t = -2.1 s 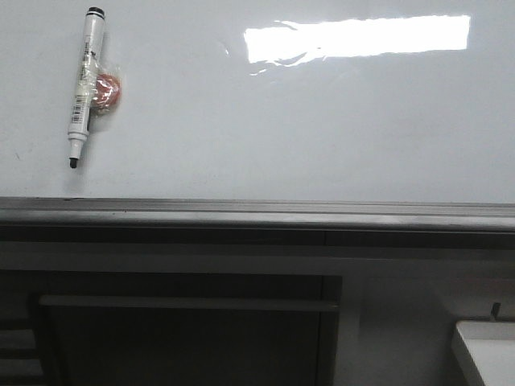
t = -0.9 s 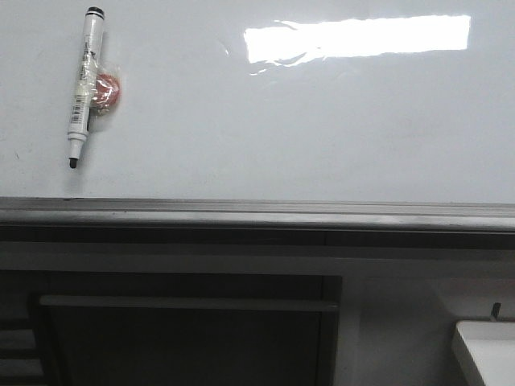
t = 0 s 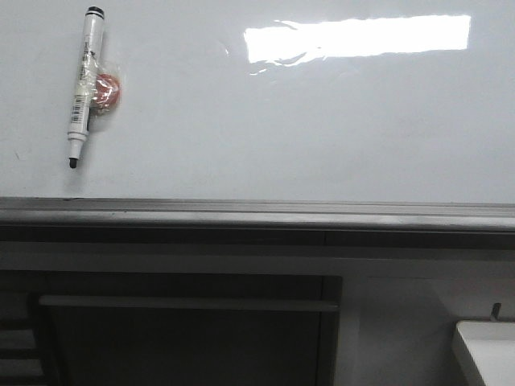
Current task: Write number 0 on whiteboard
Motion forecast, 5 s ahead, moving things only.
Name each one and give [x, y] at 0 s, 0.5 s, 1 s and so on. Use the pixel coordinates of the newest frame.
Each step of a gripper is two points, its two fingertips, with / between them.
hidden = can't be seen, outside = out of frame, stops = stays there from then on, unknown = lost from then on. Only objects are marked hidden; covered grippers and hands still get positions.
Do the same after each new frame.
black-tipped white marker with taped red magnet: [85, 87] [85, 87] [85, 87] [85, 87] [85, 87] [86, 87] [88, 86] [147, 39] [230, 44] [236, 49] [233, 45]
left gripper: outside outside outside outside [37, 64]/[13, 47] [111, 106]/[65, 87] [101, 131]/[70, 121] [152, 89]/[124, 66] [211, 107]/[186, 67] [217, 112]/[192, 70] [215, 109]/[189, 64]
right gripper: outside outside outside outside outside outside outside outside outside [271, 14]/[288, 21] [276, 0]/[294, 5]

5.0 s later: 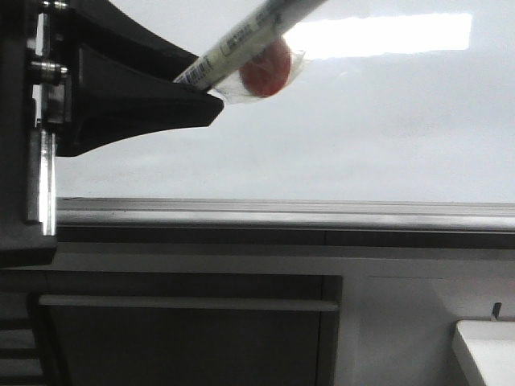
black-tipped white marker with taped red magnet: [235, 46] [214, 33] [223, 46] [231, 54] [234, 70] [228, 63] [225, 53] [270, 46] [273, 63] [241, 74] [220, 48]
left gripper: [217, 111]/[192, 68] [192, 90]/[156, 20] [97, 0]/[52, 0] outside outside outside outside outside outside outside outside
right gripper: [278, 0]/[296, 5] [257, 0]/[274, 1] [256, 5]/[269, 16] [255, 22]/[267, 33] [250, 41]/[263, 53] [243, 35]/[256, 46] [243, 24]/[255, 35] [293, 17]/[304, 28] [295, 35]/[306, 45] [259, 46]/[272, 56] [244, 12]/[256, 22]

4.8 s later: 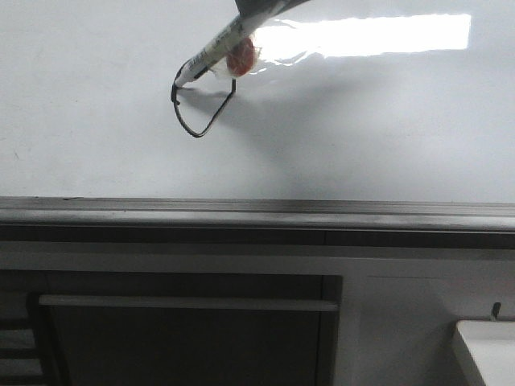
black-tipped white marker with taped red magnet: [223, 43] [214, 57] [242, 84] [235, 79] [224, 71] [172, 56] [57, 75] [47, 84] stops
left gripper: outside outside [208, 132]/[178, 77] [218, 142]/[183, 88] [222, 145]/[185, 100] [182, 123]/[146, 96] [80, 123]/[46, 113] [70, 130]/[34, 122] [65, 126]/[30, 118] [68, 109]/[24, 105] [48, 55]/[6, 66]
right gripper: [243, 13]/[254, 23] [245, 10]/[259, 20] [263, 37]/[281, 48] [258, 34]/[276, 44] [252, 24]/[270, 33] outside outside outside outside outside outside

